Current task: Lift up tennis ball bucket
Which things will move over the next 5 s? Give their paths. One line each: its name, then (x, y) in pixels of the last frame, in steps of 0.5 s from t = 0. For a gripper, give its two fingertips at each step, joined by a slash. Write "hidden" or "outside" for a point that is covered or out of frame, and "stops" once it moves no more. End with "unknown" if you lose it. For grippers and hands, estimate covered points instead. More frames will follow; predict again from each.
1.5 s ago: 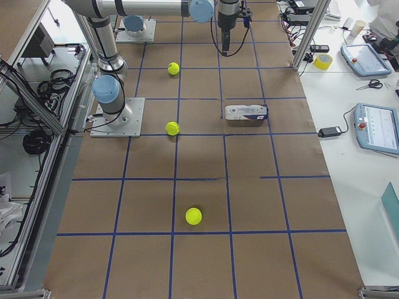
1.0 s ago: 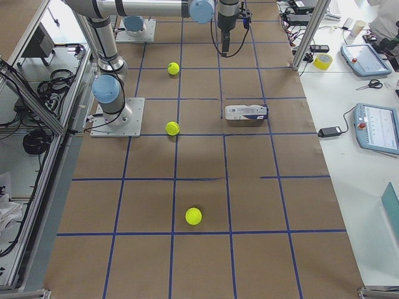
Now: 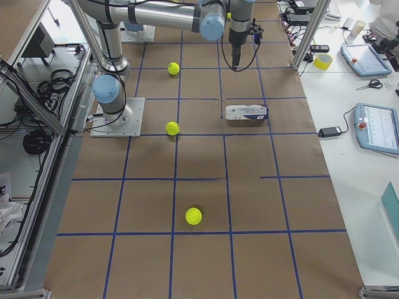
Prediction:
white and blue tennis ball can: (246, 112) (246, 112) (246, 112) (246, 112) (246, 112) (246, 112) (246, 112) (246, 103) (245, 91) (244, 79) (238, 69)
robot's right gripper: (234, 57)/(234, 70) (246, 86)/(248, 99) (248, 97)/(250, 110) (247, 104)/(249, 118) (243, 107)/(245, 120) (243, 108)/(245, 121) (244, 109)/(246, 121) (245, 110)/(247, 118) (244, 94)/(247, 100) (240, 81)/(247, 85) (234, 68)/(243, 70)

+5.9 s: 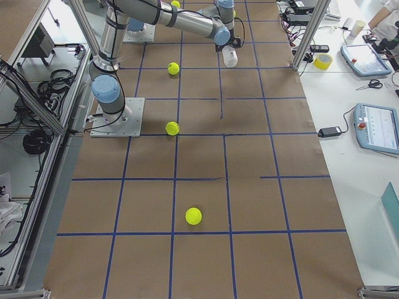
robot's left gripper: outside outside outside outside outside outside outside outside outside outside/(214, 2) (223, 16)/(223, 16)
robot's right gripper: (223, 56)/(231, 54) (220, 57)/(228, 55) (219, 57)/(227, 56) (219, 58)/(226, 56) (218, 59)/(226, 57) (216, 58)/(228, 56) (217, 55)/(230, 53) (219, 49)/(233, 50) (227, 51)/(243, 56) (228, 47)/(242, 55) (215, 34)/(227, 44)

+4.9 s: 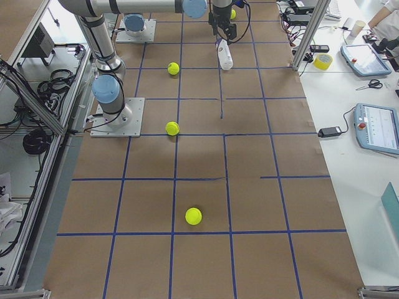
white and blue tennis ball can: (224, 55) (224, 55) (224, 55) (224, 55) (224, 54) (225, 54) (230, 46) (234, 38) (237, 30) stops
robot's left gripper: (222, 14)/(222, 15) (226, 27)/(229, 26) (224, 38)/(228, 37) (221, 42)/(225, 42) (221, 44)/(224, 44) (223, 44)/(224, 44) (230, 35)/(231, 35) (237, 23)/(237, 23) (240, 18)/(240, 18) (239, 23)/(239, 23) (238, 26)/(239, 28)
robot's right gripper: (216, 35)/(229, 44) (212, 31)/(220, 42) (214, 34)/(219, 45) (214, 34)/(217, 46) (217, 31)/(217, 42) (214, 32)/(214, 44) stops

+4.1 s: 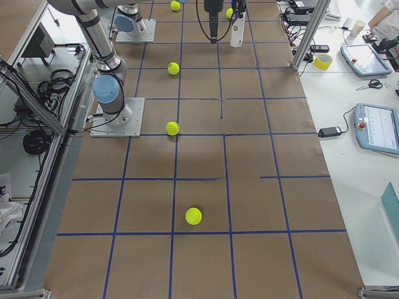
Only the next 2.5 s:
robot's left gripper: (240, 19)/(240, 19) (239, 24)/(239, 24) (238, 25)/(239, 28) (236, 11)/(239, 19) outside outside

